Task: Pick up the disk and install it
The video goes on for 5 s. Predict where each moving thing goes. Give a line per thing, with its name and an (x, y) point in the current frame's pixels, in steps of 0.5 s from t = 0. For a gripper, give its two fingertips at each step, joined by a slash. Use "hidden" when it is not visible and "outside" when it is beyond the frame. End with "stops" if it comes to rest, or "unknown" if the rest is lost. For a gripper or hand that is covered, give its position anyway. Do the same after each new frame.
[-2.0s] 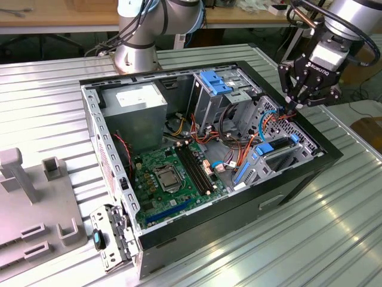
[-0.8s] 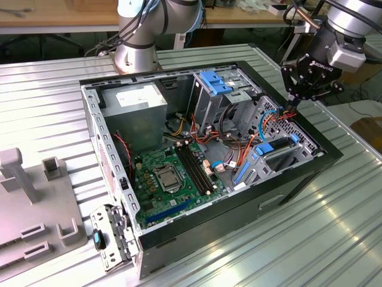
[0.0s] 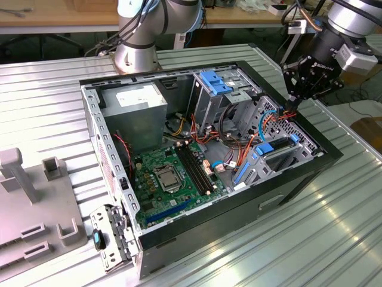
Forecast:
gripper: (291, 106)/(291, 106) (291, 106)/(292, 106) (294, 105)/(294, 105) (294, 105)/(294, 105) (296, 105)/(296, 105) (296, 105)/(296, 105) (296, 107)/(299, 107) stops

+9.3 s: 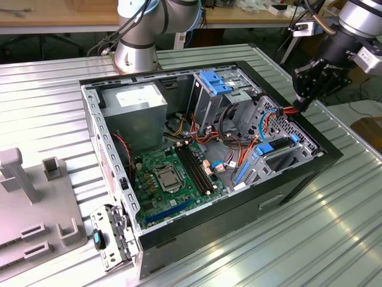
black SATA power connector: (295, 113) (294, 113) (293, 114) (292, 114) (291, 115) (291, 115) (290, 116) (290, 116) (289, 116) stops
gripper: (298, 106)/(301, 106) (298, 106)/(301, 106) (296, 107)/(298, 107) (294, 107)/(297, 108) (294, 107)/(297, 108) (294, 107)/(297, 108) (294, 108)/(297, 109) (294, 108)/(296, 109) (293, 108)/(296, 109) (290, 109)/(293, 110) (290, 109)/(292, 111)

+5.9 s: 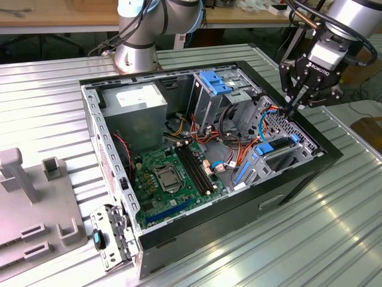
black SATA power connector: (285, 118) (285, 119) (284, 119) (284, 120) (283, 121) (282, 122) (282, 124) (281, 125) (281, 127) (281, 130) (282, 132)
gripper: (289, 110)/(292, 111) (289, 110)/(292, 112) (289, 111)/(292, 113) (288, 112)/(291, 114) (286, 113)/(288, 115) (286, 114)/(289, 116) (289, 117)/(291, 119) (289, 118)/(291, 120) (286, 119)/(288, 121) (286, 120)/(288, 122) (289, 124)/(291, 126)

